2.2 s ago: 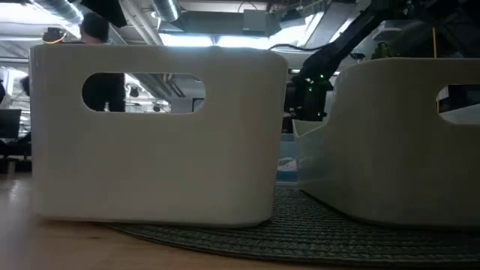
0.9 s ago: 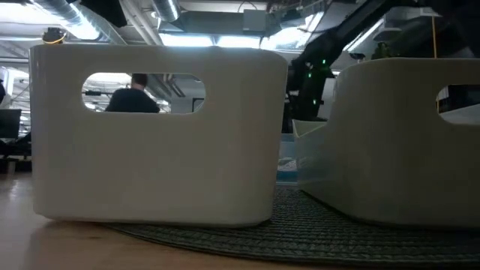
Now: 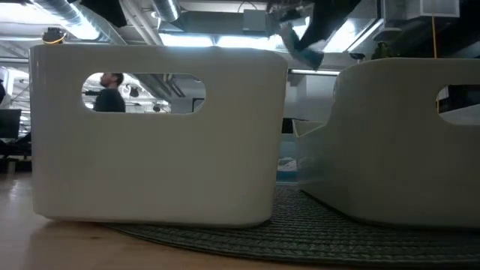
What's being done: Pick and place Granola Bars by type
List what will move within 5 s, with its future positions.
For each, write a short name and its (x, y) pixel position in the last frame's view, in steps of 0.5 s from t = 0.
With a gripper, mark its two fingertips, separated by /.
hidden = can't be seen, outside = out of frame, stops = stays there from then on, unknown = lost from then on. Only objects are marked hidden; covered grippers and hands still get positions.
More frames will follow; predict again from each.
teal and red granola bar: (301, 47) hidden hidden (383, 9) (367, 34) hidden hidden hidden hidden hidden hidden
right gripper: (295, 47)/(300, 50) outside outside outside (366, 51)/(380, 58) (356, 99)/(373, 105) (336, 70)/(361, 75) (321, 49)/(338, 46) (324, 75)/(343, 73) (326, 101)/(349, 101) (332, 126)/(356, 126)

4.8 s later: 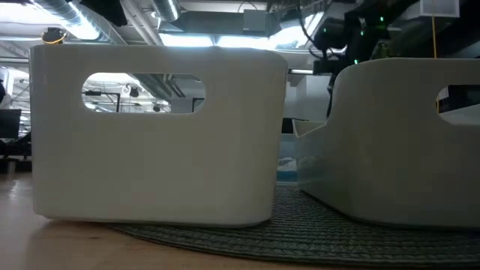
blue and brown granola bar: hidden hidden hidden hidden (319, 110) (312, 74) (294, 27) hidden hidden hidden hidden
right gripper: (328, 117)/(353, 117) (337, 140)/(360, 140) (327, 160)/(345, 160) (331, 160)/(337, 160) (316, 125)/(321, 124) (299, 68)/(304, 69) outside outside outside outside outside

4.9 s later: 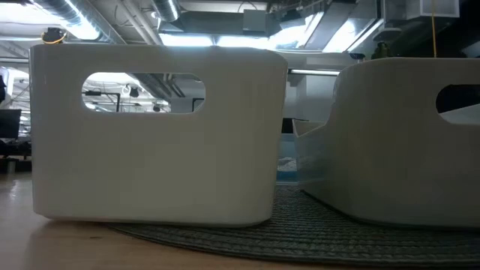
left gripper: outside outside outside outside outside outside outside (204, 46)/(210, 39) (188, 83)/(196, 78) (179, 104)/(187, 102) outside

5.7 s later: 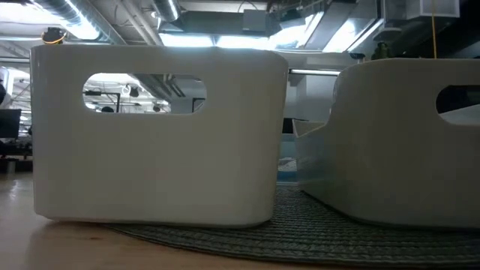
left gripper: outside outside (143, 83)/(138, 88) (134, 53)/(131, 57) (125, 25)/(126, 35) (124, 40)/(132, 59) (126, 63)/(129, 67) (119, 41)/(119, 45) (111, 47)/(112, 51) stops

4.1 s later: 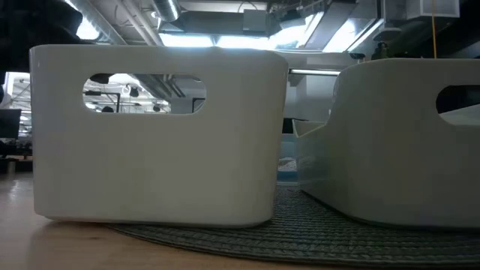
right gripper: outside outside outside outside outside (389, 29)/(409, 14) (389, 58)/(399, 53) stops

